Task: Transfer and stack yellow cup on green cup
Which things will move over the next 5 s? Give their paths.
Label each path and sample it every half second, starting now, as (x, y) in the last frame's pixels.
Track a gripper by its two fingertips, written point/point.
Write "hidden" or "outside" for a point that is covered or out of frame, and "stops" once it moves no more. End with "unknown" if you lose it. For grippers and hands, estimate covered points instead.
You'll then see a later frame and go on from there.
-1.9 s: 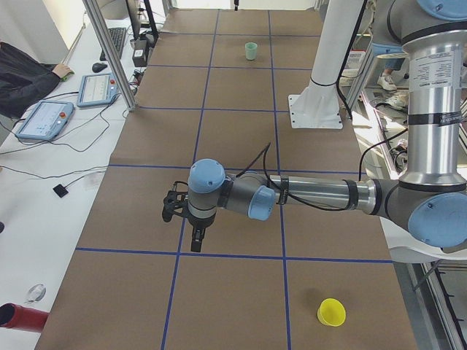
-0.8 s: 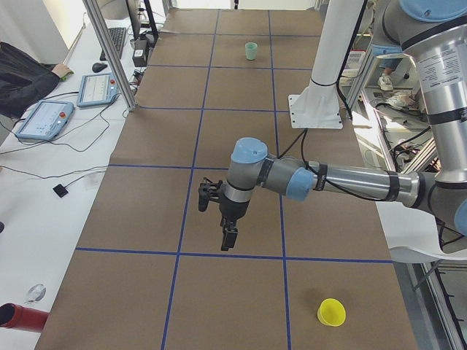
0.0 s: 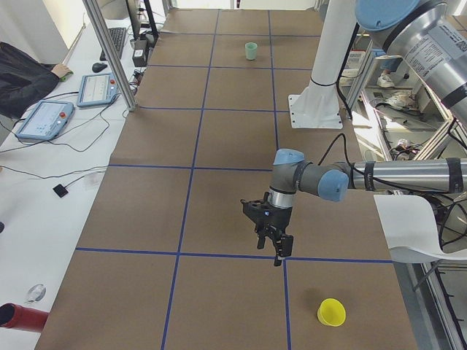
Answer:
yellow cup: (331, 312) (331, 312) (331, 312) (331, 312) (331, 312) (332, 314) (332, 315) (333, 318) (336, 325) (340, 333) (342, 340)
robot's left gripper: (281, 266)/(263, 251) (304, 267)/(280, 260) (321, 274)/(293, 273) (326, 274)/(299, 275) (339, 281)/(313, 285) (343, 292)/(317, 297) (344, 303)/(319, 309) (346, 315)/(320, 320) (348, 326)/(321, 331) (351, 344)/(329, 348) outside

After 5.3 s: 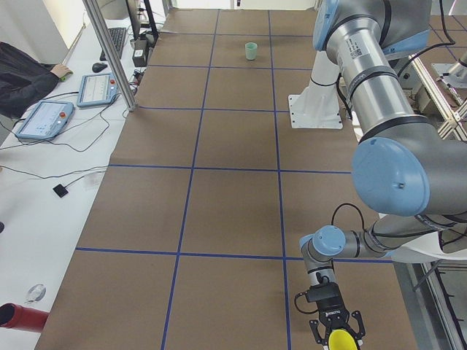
yellow cup: (342, 344) (293, 316) (243, 288) (194, 260) (164, 220) (142, 180) (159, 142) (184, 115) (209, 93) hidden hidden
robot's left gripper: outside (336, 343)/(312, 342) (262, 306)/(242, 303) (186, 263)/(172, 257) (148, 224)/(141, 215) (140, 193)/(138, 182) (153, 150)/(155, 138) (185, 119)/(193, 108) (210, 97)/(220, 88) (216, 94)/(226, 85) (222, 94)/(232, 86)
robot's right gripper: (239, 10)/(239, 5) (237, 9)/(237, 5) (237, 9)/(237, 5) (233, 10)/(234, 5) (232, 9)/(233, 5) (233, 10)/(233, 5) (232, 10)/(232, 6) (233, 10)/(233, 7) (228, 14)/(228, 10) (216, 33)/(216, 30) (219, 51)/(219, 49)

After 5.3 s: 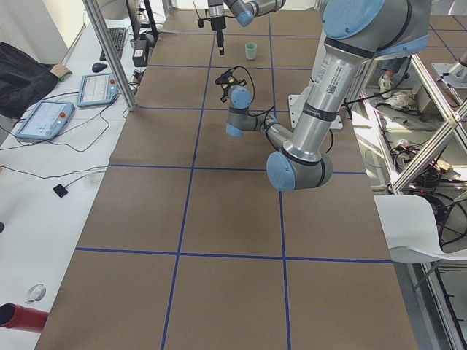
robot's left gripper: (227, 92)/(237, 85) (234, 83)/(245, 78) (234, 85)/(246, 80) (233, 87)/(245, 83) (230, 87)/(243, 85) (230, 83)/(243, 81) (231, 82)/(243, 80) stops
robot's right gripper: (223, 57)/(223, 55) (227, 60)/(227, 58) (231, 61)/(230, 60) (234, 64)/(232, 63) (237, 67)/(235, 66) (236, 71)/(235, 70) (235, 72)/(234, 71) (234, 74)/(234, 73) (235, 75)/(235, 74) stops

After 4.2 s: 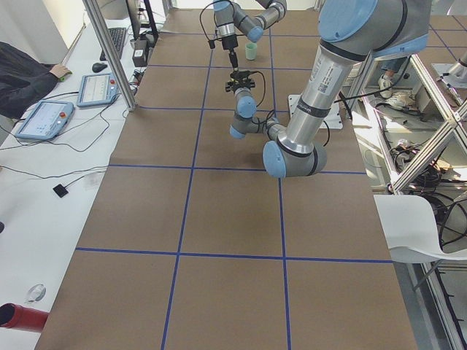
yellow cup: (240, 79) (240, 78) (240, 78) (240, 78) (238, 77) (237, 77) (234, 76) (231, 75) (223, 72) (216, 63) (215, 52)
robot's left gripper: (232, 80)/(244, 78) (232, 79)/(244, 77) (232, 79)/(244, 78) (232, 79)/(244, 77) (230, 79)/(245, 76) (228, 79)/(245, 76) (229, 79)/(245, 77) (228, 80)/(245, 77) (218, 81)/(235, 77) (195, 89)/(211, 84) (168, 110)/(183, 103)
robot's right gripper: (236, 76)/(236, 75) (238, 77)/(237, 76) (238, 77)/(237, 77) (238, 77)/(237, 77) (238, 77)/(237, 77) (237, 77)/(237, 76) (234, 75)/(234, 75) (230, 72)/(230, 72) (223, 69)/(223, 69) (214, 62)/(214, 62) (204, 50)/(205, 49)

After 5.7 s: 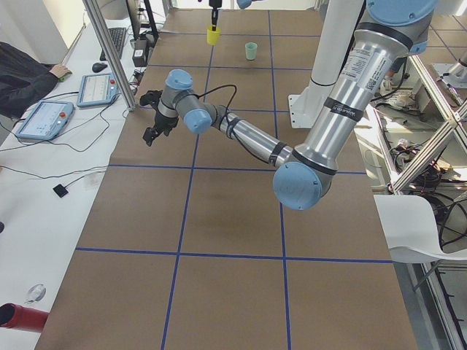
yellow cup: (213, 36) (224, 35) (235, 35) (245, 35) (248, 39) (249, 43) (250, 46) stops
robot's left gripper: (149, 145)/(165, 136) (150, 162)/(167, 153) (156, 180)/(173, 170) (158, 184)/(175, 173) (157, 183)/(174, 173) (158, 182)/(175, 172) (158, 183)/(175, 172) (153, 192)/(171, 181) (154, 231)/(173, 212) (174, 258)/(188, 234) (183, 260)/(195, 235)
robot's right gripper: (214, 33)/(214, 33) (231, 28)/(231, 28) (240, 30)/(240, 30) (246, 34)/(246, 34) (248, 37)/(248, 37) (248, 38)/(248, 38) (248, 40)/(247, 36) (237, 28)/(237, 21) (224, 9)/(226, 3) (227, 7)/(230, 1) (233, 11)/(235, 5)

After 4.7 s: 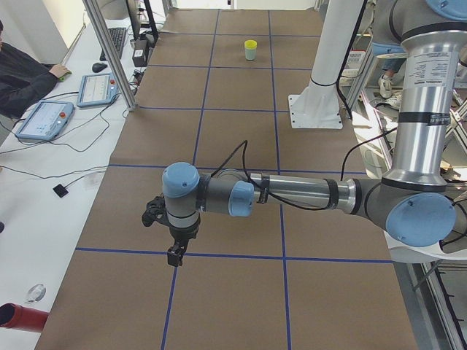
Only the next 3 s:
robot's left gripper: (179, 263)/(192, 238) (184, 256)/(195, 231) (185, 251)/(194, 226) (185, 252)/(195, 226) (187, 253)/(197, 228) stops

